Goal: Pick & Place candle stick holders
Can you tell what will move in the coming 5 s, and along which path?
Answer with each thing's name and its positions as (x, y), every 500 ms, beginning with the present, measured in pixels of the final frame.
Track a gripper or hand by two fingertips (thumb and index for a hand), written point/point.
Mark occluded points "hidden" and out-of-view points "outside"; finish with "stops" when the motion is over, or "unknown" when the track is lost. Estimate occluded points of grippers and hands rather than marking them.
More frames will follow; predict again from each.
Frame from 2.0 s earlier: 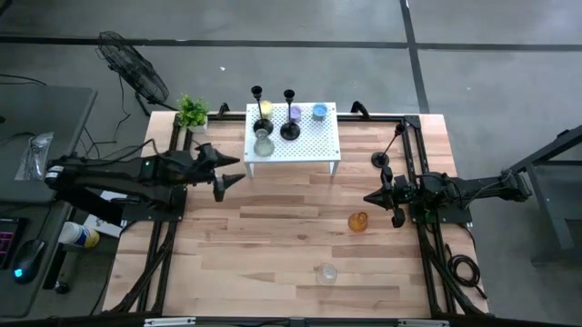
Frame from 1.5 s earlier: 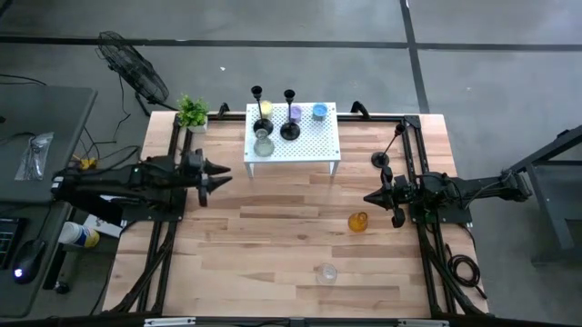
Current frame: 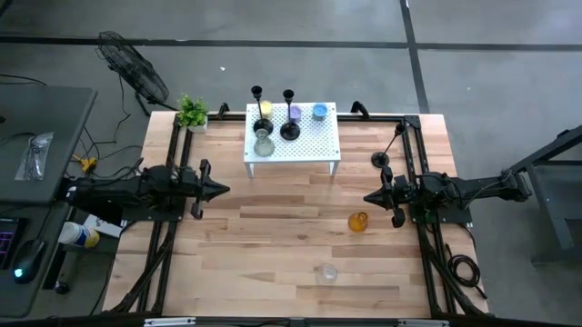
robot's right gripper: (363, 199)/(363, 199) (363, 199)/(363, 199) (363, 199)/(363, 199) (363, 199)/(363, 199) (363, 199)/(363, 199) (363, 199)/(363, 199) (362, 190)/(362, 190) (367, 168)/(367, 168) (377, 155)/(378, 155) (378, 155)/(384, 153) (381, 149)/(391, 146)

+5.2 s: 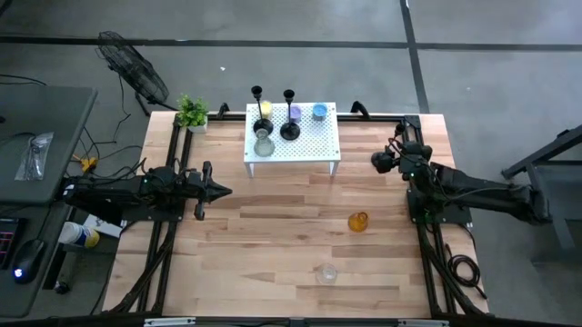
tall black candlestick holder: (387, 148) (387, 148) (387, 148) (383, 143) (377, 135) (359, 125) (336, 118) (324, 115) (318, 113) stops
human hand: outside outside outside outside outside outside outside (392, 325)/(404, 316) (376, 325)/(392, 309) (368, 324)/(387, 304) (361, 322)/(384, 300)
robot's right gripper: (384, 147)/(395, 144) (381, 142)/(392, 139) (385, 140)/(389, 139) (385, 140)/(386, 140) (377, 129)/(378, 129) (357, 116)/(357, 116) (334, 112)/(334, 112) (321, 108)/(321, 107) (314, 106)/(314, 106) stops

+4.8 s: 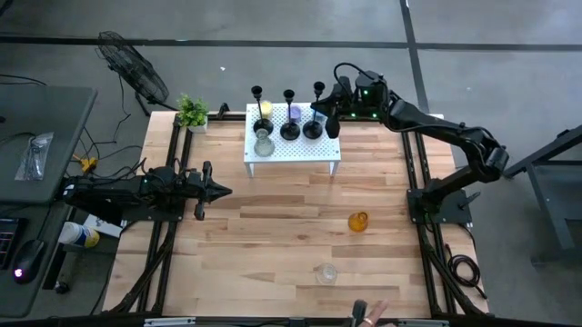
robot's right gripper: (311, 105)/(311, 105) (311, 104)/(311, 103) (312, 104)/(312, 102) (312, 104)/(313, 102) (310, 106)/(314, 98) (318, 117)/(325, 106) (335, 146)/(340, 133) (350, 197)/(350, 182) (358, 226)/(357, 212) (359, 229)/(361, 217) (368, 233)/(372, 222)

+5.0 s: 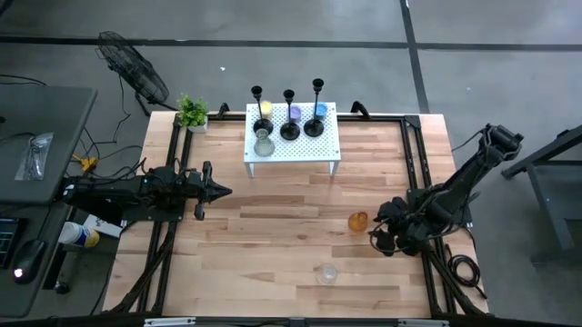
amber glass candle holder: (358, 222) (358, 222) (356, 222) (356, 222) (356, 222) (354, 222) (348, 223) (337, 217) (320, 194) (303, 167) (294, 151)
robot's right gripper: (368, 233)/(372, 222) (361, 231)/(366, 221) (355, 225)/(360, 213) (353, 227)/(358, 215) (349, 223)/(354, 212) (350, 221)/(354, 214) (347, 223)/(349, 217) (330, 219)/(332, 212) (318, 187)/(322, 181) (295, 158)/(300, 153) (287, 140)/(293, 137)

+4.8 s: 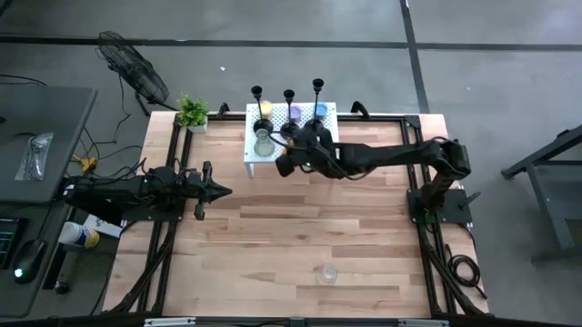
amber glass candle holder: (295, 154) (292, 146) stops
robot's right gripper: (286, 145)/(292, 141) (289, 138)/(296, 135) (287, 137)/(293, 134) (288, 135)/(294, 132) (285, 136)/(291, 133) (284, 138)/(291, 134) (283, 139)/(291, 134) (281, 138)/(296, 130) (280, 143)/(294, 134) (282, 149)/(296, 139) (291, 169)/(303, 157)

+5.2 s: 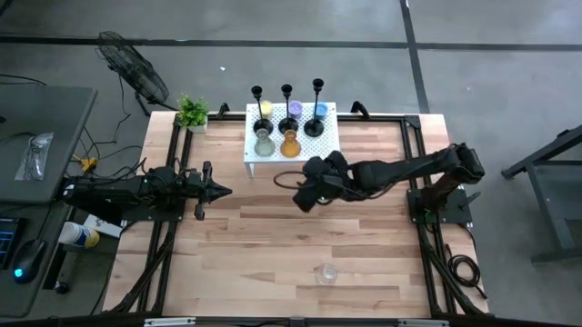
robot's right gripper: (298, 181)/(309, 168) (334, 232)/(340, 215) (361, 280)/(358, 261) (345, 292)/(342, 273) (329, 284)/(330, 266) (324, 283)/(325, 265) (323, 282)/(324, 266) (323, 280)/(324, 268) (323, 280)/(324, 268) (323, 277)/(323, 267) (322, 275)/(322, 267)

